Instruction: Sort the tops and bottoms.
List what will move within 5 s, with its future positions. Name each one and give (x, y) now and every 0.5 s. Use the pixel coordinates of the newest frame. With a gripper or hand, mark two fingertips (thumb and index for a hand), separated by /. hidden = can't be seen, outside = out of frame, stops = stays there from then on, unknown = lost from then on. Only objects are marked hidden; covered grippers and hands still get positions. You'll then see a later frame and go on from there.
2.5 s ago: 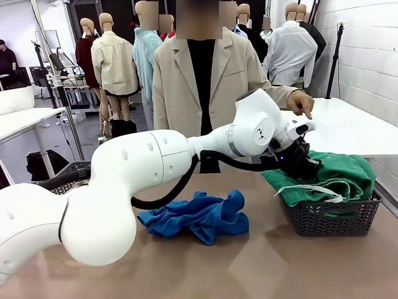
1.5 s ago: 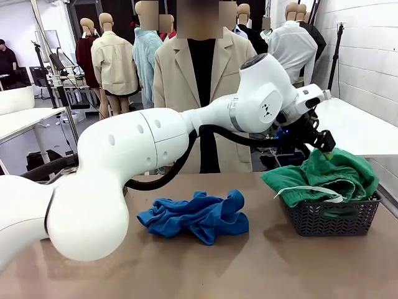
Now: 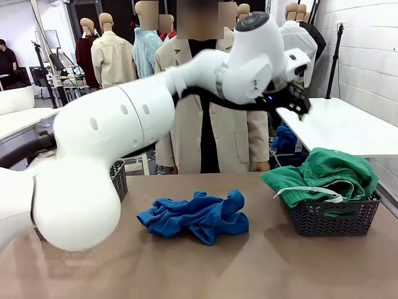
hand on the right: (257, 173)/(262, 178) (252, 173)/(256, 178) (249, 173)/(253, 178) stops
robot's left gripper: (301, 118)/(274, 114) (240, 102)/(213, 97) (238, 100)/(210, 101) (234, 103)/(206, 102) (162, 102)/(133, 95) (148, 142)/(117, 144) (148, 137)/(115, 135) (105, 146)/(78, 140) (68, 166)/(46, 160) (76, 165)/(53, 159) (75, 165)/(52, 159)
robot's right gripper: outside outside outside outside outside outside outside outside outside outside/(370, 94) (289, 112)/(263, 118)

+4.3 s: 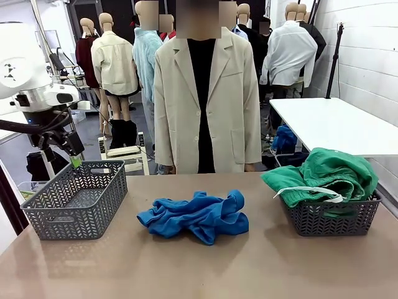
robot's right gripper: outside (330, 87)/(300, 91) (288, 112)/(262, 118) (298, 102)/(271, 108) (252, 134)/(236, 144) (229, 161)/(222, 172) (222, 168)/(215, 181) (220, 168)/(213, 180) (210, 187)/(207, 201) (205, 195)/(203, 209) (203, 202)/(201, 216)

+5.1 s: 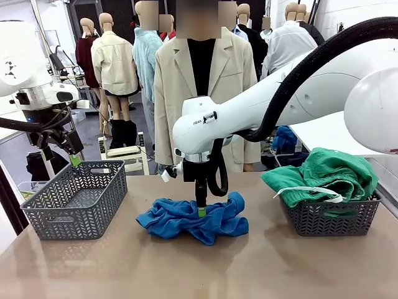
blue shirt: (196, 219) (196, 219) (196, 219) (196, 218) (194, 209) (211, 174) (215, 174) (200, 167) (210, 159) (199, 165) (203, 163)
hand on the left: (174, 175)/(171, 180) (174, 175)/(171, 180) (174, 175)/(171, 180) (175, 175)/(172, 180) (175, 175)/(172, 180) outside (175, 175)/(172, 180) outside (160, 169)/(156, 176) (117, 136)/(109, 137) (91, 124)/(80, 124)
robot's left gripper: (75, 164)/(52, 158) (75, 164)/(52, 158) (51, 157)/(26, 152) outside outside outside stops
robot's right gripper: (203, 203)/(201, 216) (202, 209)/(201, 216) (201, 213)/(201, 214) (202, 211)/(201, 212) (195, 184)/(195, 185) (199, 116)/(198, 117) (191, 70)/(189, 71) (186, 53)/(184, 54) stops

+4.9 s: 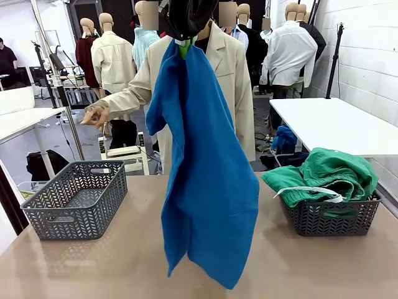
blue shirt: (204, 163) (201, 164) (203, 163) (153, 111) (98, 88) (109, 92) (101, 90) (93, 93) (86, 104) (79, 115) (81, 124)
hand on the left: (92, 123)/(81, 123) (89, 126)/(77, 126) (97, 126)/(85, 127) (100, 125)/(89, 127) outside outside outside outside outside outside outside
robot's right gripper: (186, 56)/(184, 57) (186, 56)/(184, 57) (186, 56)/(184, 57) (138, 11)/(136, 12) outside outside outside outside outside (72, 20)/(70, 20) (79, 61)/(77, 60)

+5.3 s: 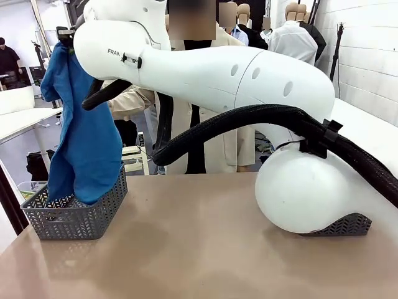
blue shirt: (84, 130) (87, 140) (94, 165) (94, 185) (91, 191) (86, 191) (81, 192) stops
hand on the left: outside outside (99, 126)/(90, 128) (99, 127)/(90, 129) (99, 127)/(90, 129) (100, 128)/(90, 130) (101, 129)/(91, 130) (102, 130)/(92, 130) (103, 130)/(93, 131) (106, 131)/(96, 133) (107, 132)/(97, 133)
robot's left gripper: outside outside outside outside outside outside outside outside (1, 145)/outside (62, 140)/(43, 126) (70, 147)/(53, 133)
robot's right gripper: (78, 51)/(76, 51) (80, 60)/(78, 60) (92, 117)/(90, 117) (99, 163)/(98, 163) (100, 168)/(94, 168) (105, 161)/(86, 161) (124, 136)/(100, 141) (168, 125)/(143, 133) (183, 126)/(159, 133) (227, 130)/(197, 131) (233, 140)/(201, 139)

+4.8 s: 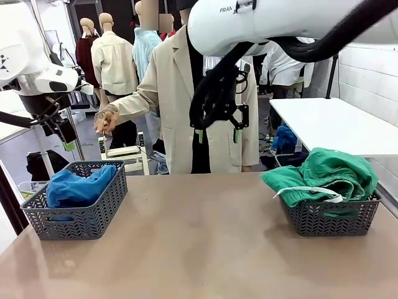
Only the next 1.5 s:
hand on the left: (106, 131)/(96, 133) (107, 132)/(98, 134) (122, 143)/(116, 147) (144, 163)/(143, 171)
robot's left gripper: (70, 148)/(53, 134) (70, 146)/(53, 131) (70, 146)/(53, 131) (101, 140)/(85, 126)
robot's right gripper: (233, 141)/(201, 140) (231, 136)/(200, 135) (229, 135)/(198, 135) (273, 133)/(241, 133)

